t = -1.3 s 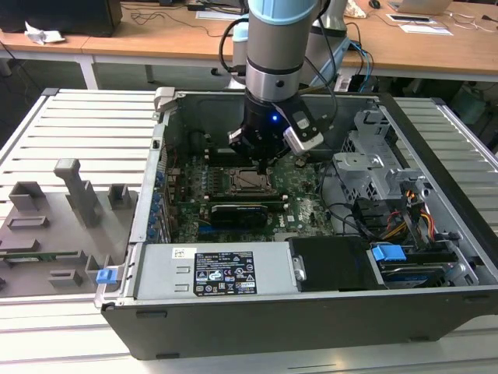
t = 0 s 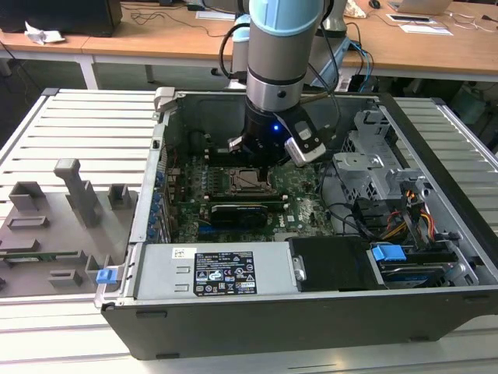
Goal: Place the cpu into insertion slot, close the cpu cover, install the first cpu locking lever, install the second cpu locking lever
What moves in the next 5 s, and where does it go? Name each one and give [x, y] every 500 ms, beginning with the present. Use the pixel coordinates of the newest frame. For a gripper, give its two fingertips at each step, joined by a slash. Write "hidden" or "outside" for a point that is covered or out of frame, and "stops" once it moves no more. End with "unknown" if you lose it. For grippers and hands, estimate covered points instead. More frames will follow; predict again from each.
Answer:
metal CPU locking lever: [249, 182] [249, 182] [249, 182] [249, 182] [249, 184] [248, 185] [248, 187] [247, 188] [247, 190] stops
gripper: [263, 179]/[262, 179] [263, 181]/[263, 181] [260, 183]/[260, 183] [252, 185]/[251, 185] [244, 188]/[243, 188] [241, 191]/[240, 191] [237, 190]/[237, 190] [233, 191]/[233, 191] stops

